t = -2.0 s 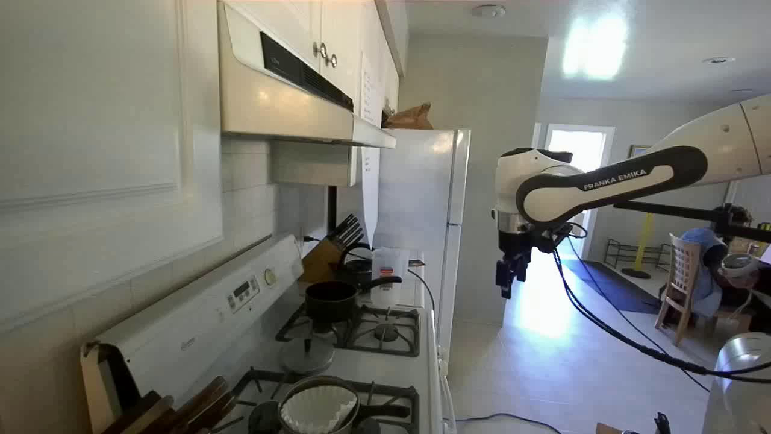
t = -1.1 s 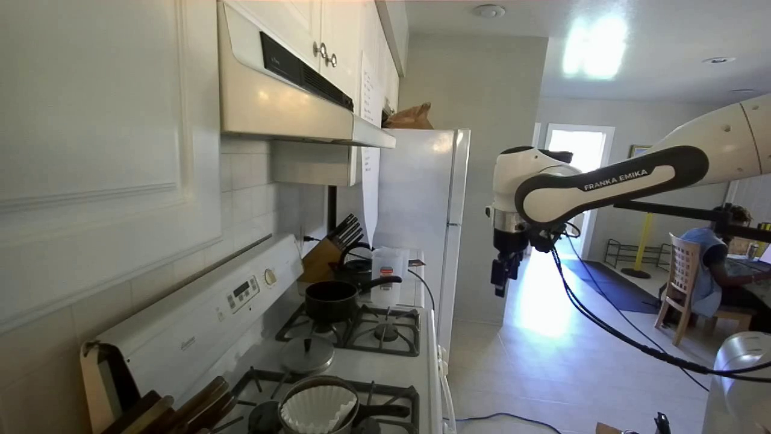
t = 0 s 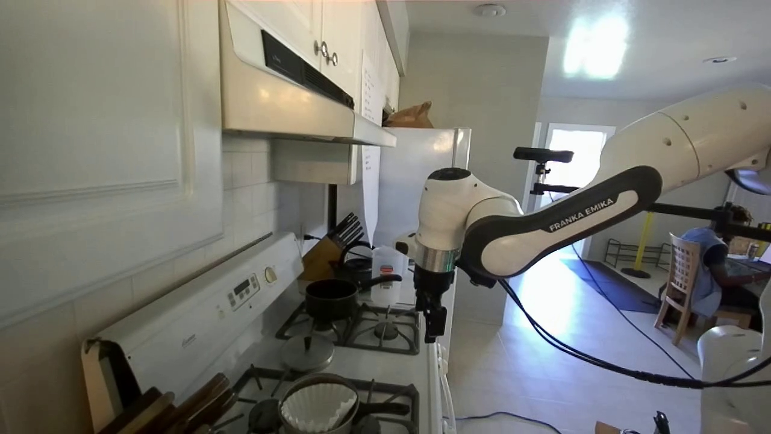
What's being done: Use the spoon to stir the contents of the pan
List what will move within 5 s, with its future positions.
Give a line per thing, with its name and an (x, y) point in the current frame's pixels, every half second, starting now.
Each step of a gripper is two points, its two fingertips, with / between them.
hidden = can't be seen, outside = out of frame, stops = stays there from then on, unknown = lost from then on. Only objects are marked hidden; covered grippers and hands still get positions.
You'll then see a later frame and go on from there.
gripper: (420, 311)/(428, 340) (416, 309)/(425, 338) (374, 346)/(386, 378) (319, 381)/(339, 415) outside outside outside outside outside outside outside

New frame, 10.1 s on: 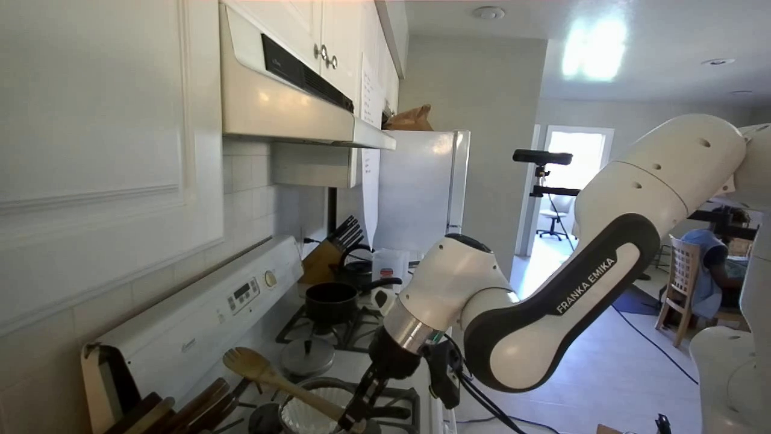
wooden spoon: (289, 387) (295, 370) (300, 352) (311, 340) (322, 328) (331, 325) (332, 356) (333, 369) (335, 369) (336, 355) (338, 348)
gripper: (349, 410)/(343, 421) (350, 393)/(343, 402) (351, 385)/(343, 391) (350, 388)/(343, 394) (350, 389)/(341, 387) (365, 361)/(360, 350) (380, 416)/(379, 400) (379, 413)/(378, 395) (380, 403)/(379, 383) (376, 395)/(375, 375) (365, 363)/(364, 343)

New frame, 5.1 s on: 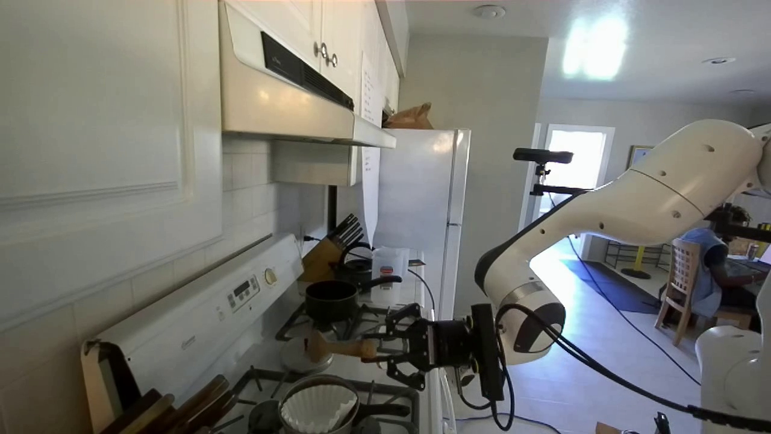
wooden spoon: (339, 348) (343, 378) (354, 386) (353, 368) (336, 383) (341, 373) (337, 371) (329, 379) (342, 370) (340, 363) (333, 382)
white fluted coffee filter: (318, 410) (318, 410) (324, 407) (324, 394) (322, 396) stops
gripper: (364, 362)/(363, 342) (367, 375)/(364, 356) (372, 373)/(370, 356) (370, 350)/(369, 335) (348, 375)/(346, 358) (357, 355)/(356, 339) (352, 352)/(351, 337) (339, 375)/(338, 357) (355, 359)/(354, 343) (356, 349)/(355, 334) (348, 371)/(346, 354)

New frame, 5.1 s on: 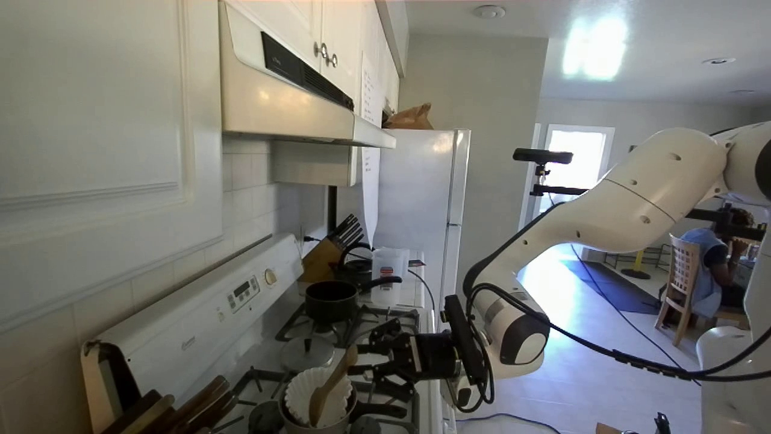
wooden spoon: (333, 385) (344, 377) (341, 372) (349, 384) (358, 374) (354, 383) (357, 363) (342, 387) (325, 420) hidden (320, 433)
gripper: (349, 372)/(348, 355) (362, 363)/(361, 347) (354, 357)/(353, 341) (371, 375)/(369, 359) (392, 365)/(391, 350) (388, 379)/(386, 362) (389, 355)/(389, 340) (382, 373)/(381, 355) outside/(378, 427) outside outside

